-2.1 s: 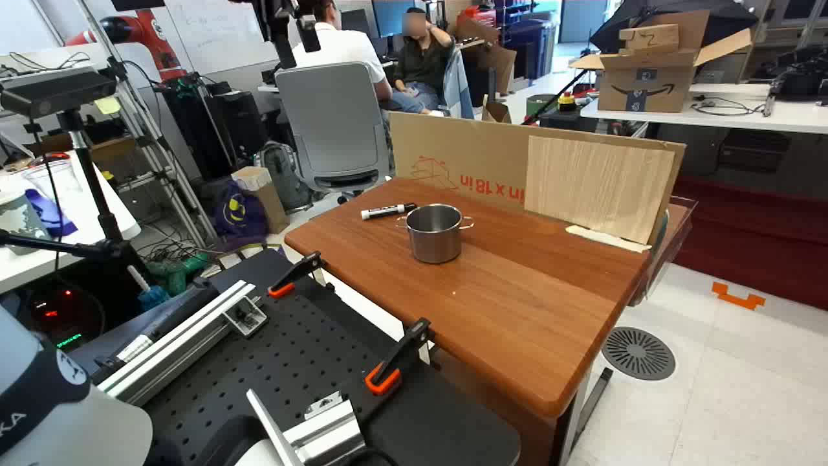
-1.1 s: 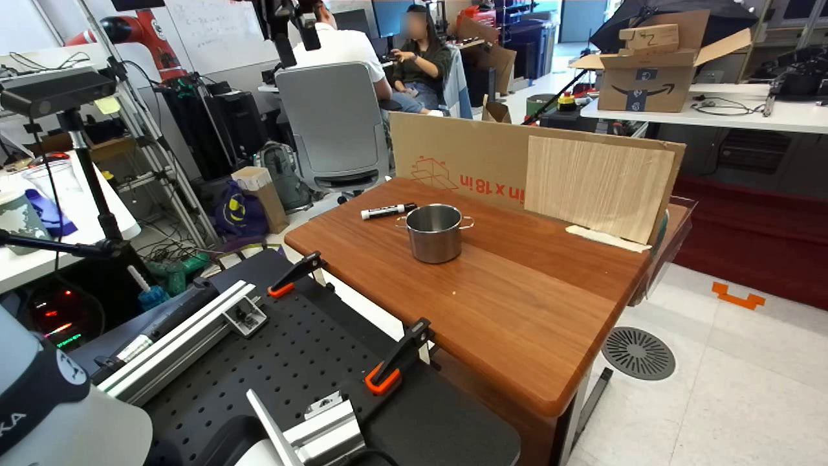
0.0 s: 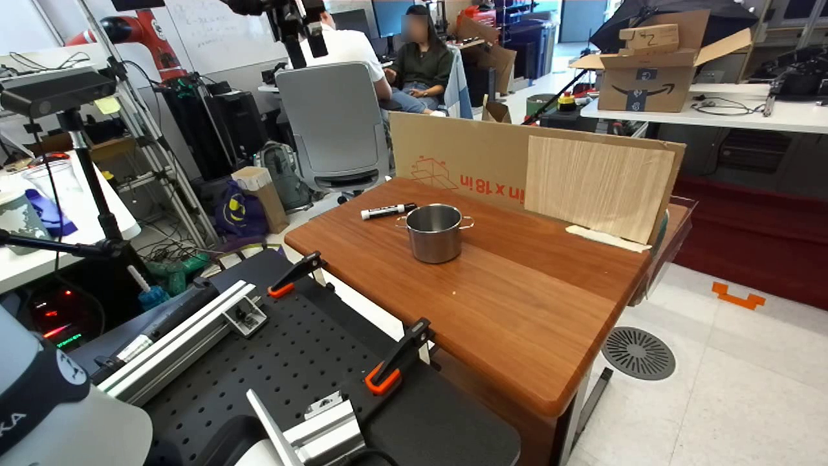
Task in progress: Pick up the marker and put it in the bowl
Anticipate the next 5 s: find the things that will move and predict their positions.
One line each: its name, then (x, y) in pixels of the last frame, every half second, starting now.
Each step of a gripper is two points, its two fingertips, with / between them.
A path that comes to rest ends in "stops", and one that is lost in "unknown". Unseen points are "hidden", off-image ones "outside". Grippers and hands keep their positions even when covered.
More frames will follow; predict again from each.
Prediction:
black and white marker: (388, 211) (388, 211) (388, 211) (388, 211) (388, 211) (388, 211) (388, 211) (388, 211) (389, 209) (391, 201) (394, 187)
gripper: (322, 55)/(303, 66) (348, 91)/(335, 88) (368, 126)/(357, 116) (383, 157)/(374, 144) (394, 181)/(386, 167) (397, 196)/(390, 182) (401, 210)/(397, 195) (406, 210)/(403, 198) (408, 208)/(407, 204) (410, 205)/(409, 202) (414, 181)/(414, 178)

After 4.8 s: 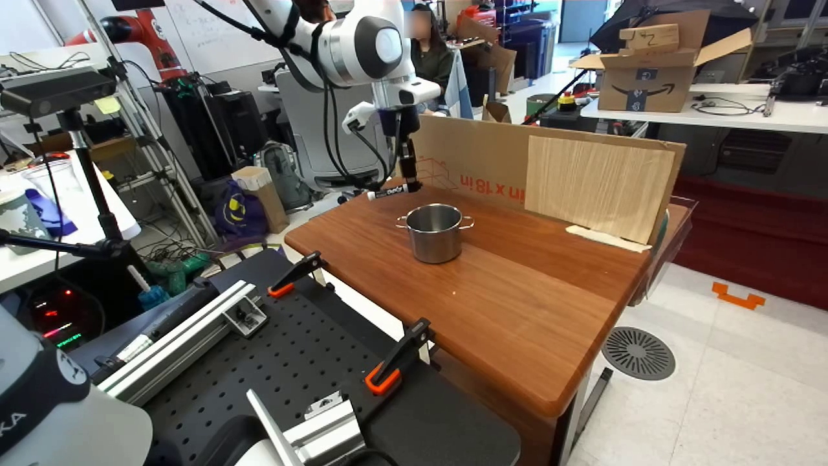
black and white marker: (395, 190) (392, 183) (394, 182) (400, 180) (409, 184) (422, 175) (433, 173) (438, 185) (438, 201) (440, 209) (442, 218)
gripper: (414, 191)/(413, 188) (411, 178)/(412, 175) (407, 178)/(409, 174) (418, 173)/(422, 169) (428, 176)/(433, 172) (441, 164)/(447, 161) (452, 163)/(458, 160) (458, 176)/(463, 174) (457, 191)/(461, 189) (460, 201)/(464, 199) (458, 200)/(469, 194)

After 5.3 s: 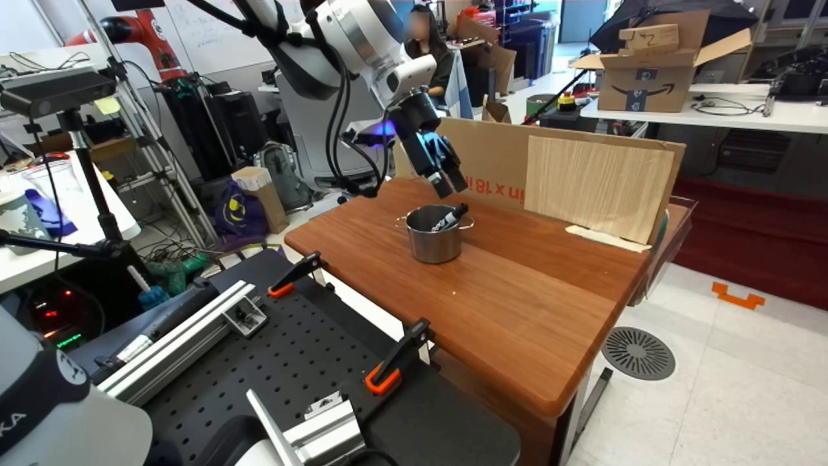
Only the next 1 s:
gripper: (450, 194)/(465, 188) (437, 161)/(443, 157) (434, 158)/(438, 154)

